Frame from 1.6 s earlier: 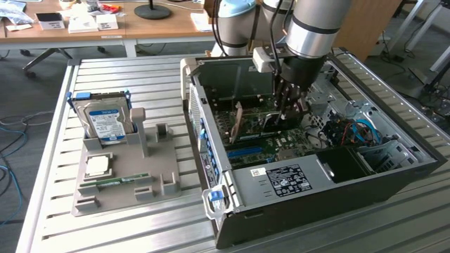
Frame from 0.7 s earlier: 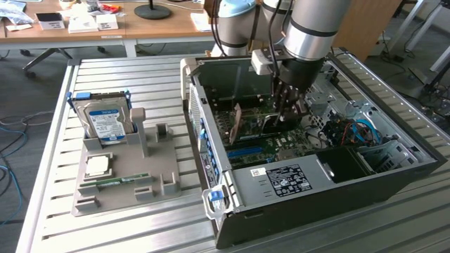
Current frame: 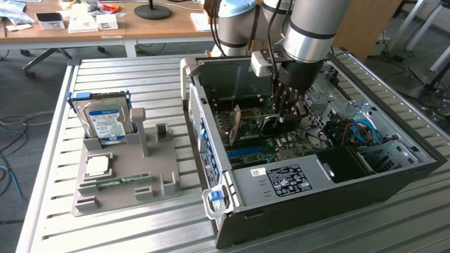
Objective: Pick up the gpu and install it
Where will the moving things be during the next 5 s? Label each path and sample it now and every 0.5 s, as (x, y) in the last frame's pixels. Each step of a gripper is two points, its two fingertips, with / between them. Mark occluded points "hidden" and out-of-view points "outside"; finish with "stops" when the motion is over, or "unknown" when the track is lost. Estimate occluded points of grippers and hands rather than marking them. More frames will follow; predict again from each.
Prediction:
graphics card: (265, 126) (265, 126) (265, 126) (265, 126) (264, 127) (263, 127) (262, 128) (260, 128) (259, 129) stops
gripper: (276, 118)/(279, 124) (276, 119)/(279, 124) (276, 119)/(279, 124) (276, 119)/(279, 124) (276, 119)/(279, 124) (274, 119)/(276, 125) (271, 120)/(274, 126) (270, 122)/(273, 127) (270, 122)/(272, 127) (268, 122)/(270, 128) (265, 122)/(268, 128)

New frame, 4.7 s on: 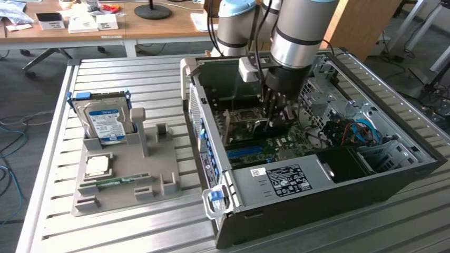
graphics card: (257, 130) (256, 131) (255, 132) (254, 133) (253, 134) (252, 134) stops
gripper: (267, 122)/(269, 128) (265, 123)/(268, 128) (265, 124)/(268, 129) (264, 125)/(267, 131) (263, 125)/(265, 131) (261, 127)/(264, 133) stops

